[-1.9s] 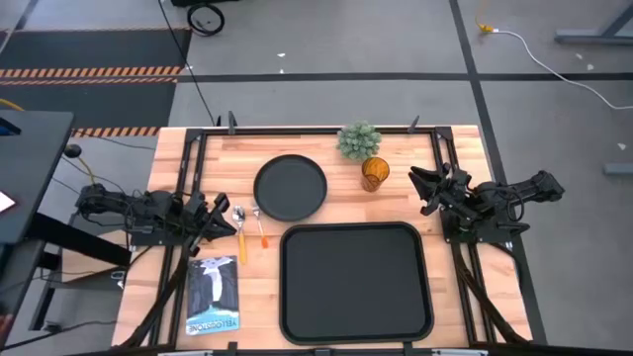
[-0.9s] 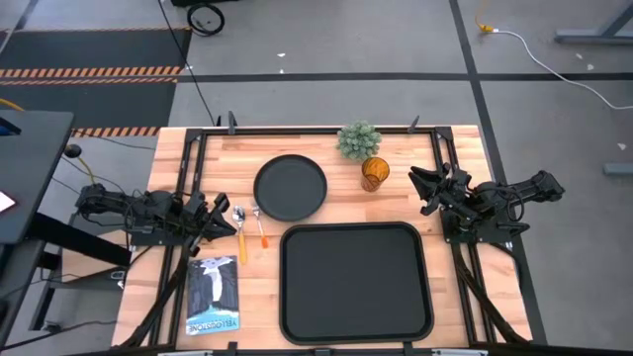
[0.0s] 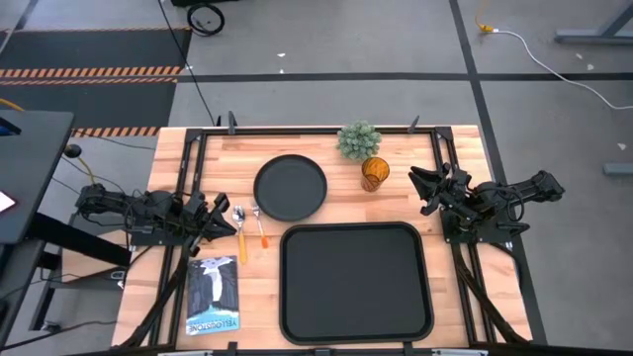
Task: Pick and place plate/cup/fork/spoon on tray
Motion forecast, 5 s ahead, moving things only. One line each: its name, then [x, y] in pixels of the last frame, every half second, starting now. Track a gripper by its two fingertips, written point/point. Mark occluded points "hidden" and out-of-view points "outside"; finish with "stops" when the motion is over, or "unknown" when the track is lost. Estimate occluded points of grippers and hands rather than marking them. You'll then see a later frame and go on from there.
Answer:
robot's left gripper: [236, 231]/[235, 233] [237, 227]/[236, 229] [239, 213]/[238, 215] [238, 196]/[238, 199] [234, 177]/[236, 183] stops
robot's right gripper: [410, 172]/[412, 167] [415, 167]/[417, 162] [415, 167]/[418, 161] [412, 164]/[415, 159] [406, 165]/[410, 161] [399, 165]/[403, 161] [395, 157]/[399, 154] [389, 150]/[395, 146] [380, 153]/[387, 148] [379, 160]/[385, 154] [379, 166]/[384, 160]

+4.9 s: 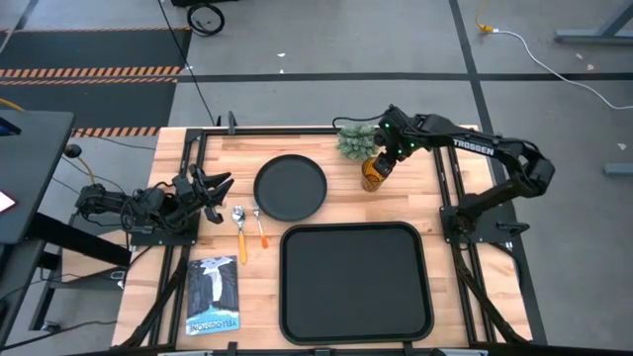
amber plastic cup: [374, 174] [374, 174] [378, 176] [384, 180] [389, 196] [394, 224] [405, 238] [409, 238] stops
robot's right gripper: [378, 165]/[383, 158] [381, 167]/[385, 163] [384, 167]/[385, 166] [391, 169]/[391, 169] [388, 177]/[388, 177] [395, 213]/[395, 213] [410, 227]/[410, 227] [414, 227]/[415, 226] [412, 228]/[417, 221] [393, 208]/[399, 201] [359, 194]/[364, 186]

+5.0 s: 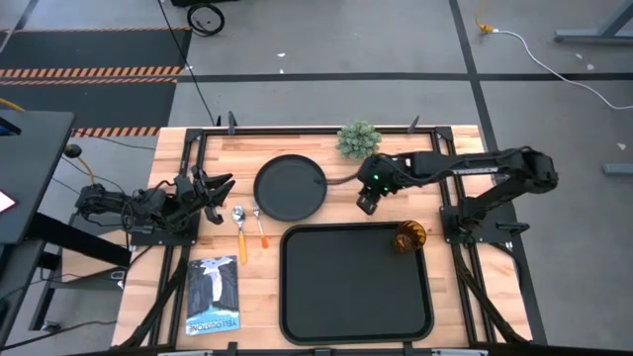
round black plate: [290, 188] [290, 188] [290, 188] [290, 188] [290, 188] [289, 188] [289, 188] [290, 189] [295, 194] [299, 201] [299, 209]
robot's left gripper: [233, 175]/[235, 180] [244, 179]/[246, 182] [253, 180]/[255, 183] [258, 179]/[263, 183] [253, 176]/[259, 182] [244, 179]/[250, 184] stops
robot's right gripper: [359, 194]/[364, 186] [342, 189]/[347, 182] [329, 184]/[333, 177] [325, 184]/[331, 178] [323, 184]/[329, 179] [321, 182]/[325, 179] [323, 182]/[327, 178] [322, 183]/[326, 180] [325, 180]/[326, 179] [326, 177]/[326, 177] [321, 178]/[321, 177]

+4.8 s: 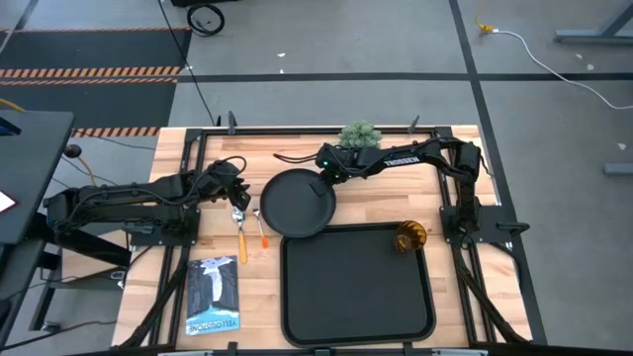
round black plate: [298, 203] [302, 218] [311, 234] [330, 254] [354, 275] [366, 285] [370, 288] [374, 290] stops
robot's left gripper: [245, 180]/[251, 185] [245, 181]/[251, 186] [245, 181]/[251, 186] [245, 181]/[251, 186] [245, 181]/[251, 186] [245, 181]/[251, 186] [245, 181]/[251, 186] [246, 182]/[251, 187] [251, 201]/[255, 206] [250, 208]/[254, 214] [250, 211]/[257, 215]
robot's right gripper: [322, 178]/[322, 178] [317, 180]/[317, 180] [321, 193]/[321, 193] [326, 215]/[326, 215] [338, 243]/[338, 243] [342, 260]/[342, 260] [344, 270]/[343, 268] [343, 270]/[336, 265] [331, 234]/[328, 227] [316, 217]/[315, 210] [315, 185]/[315, 179]

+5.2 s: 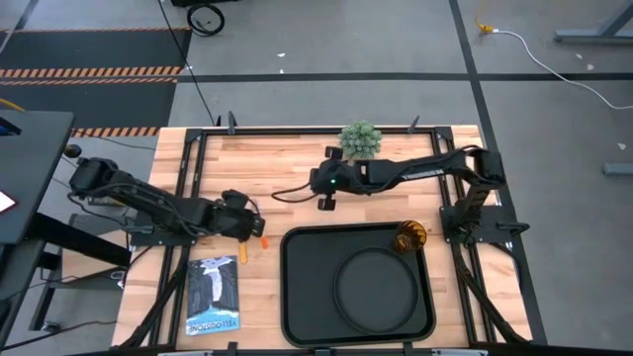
fork with orange handle: [260, 225] [260, 225] hidden hidden hidden hidden hidden [283, 231] [300, 259] [320, 284] [322, 288]
robot's left gripper: [253, 212]/[260, 215] [249, 215]/[257, 217] [249, 213]/[258, 216] [257, 217]/[266, 217] [257, 221]/[265, 221] [260, 222]/[262, 222] [263, 220]/[264, 220] [278, 225]/[279, 226] [299, 251]/[300, 251] [321, 277]/[322, 277] [322, 281]/[323, 282]
robot's right gripper: [314, 179]/[314, 174] [326, 174]/[328, 169] [343, 182]/[344, 177] [343, 186]/[344, 181] [342, 188]/[343, 183] [342, 188]/[343, 183] [342, 188]/[343, 183] [342, 188]/[343, 183] [343, 188]/[343, 183] [343, 189]/[343, 183] [343, 194]/[343, 189]

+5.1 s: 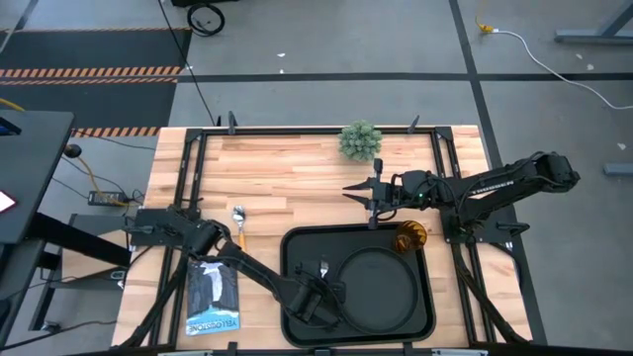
robot's left gripper: [322, 281]/[324, 282] [323, 282]/[326, 282] [321, 281]/[328, 281] [310, 273]/[319, 274] [296, 261]/[303, 265] [281, 244]/[284, 246] [245, 236]/[249, 236] [235, 230]/[241, 230] [236, 227]/[246, 226] [238, 232]/[247, 230] [240, 234]/[245, 234]
robot's right gripper: [343, 194]/[343, 189] [343, 194]/[343, 189] [343, 194]/[343, 189] [343, 194]/[343, 189] [342, 202]/[342, 198] [344, 215]/[344, 210] [345, 217]/[344, 212] [345, 220]/[344, 215] [345, 221]/[345, 217] stops

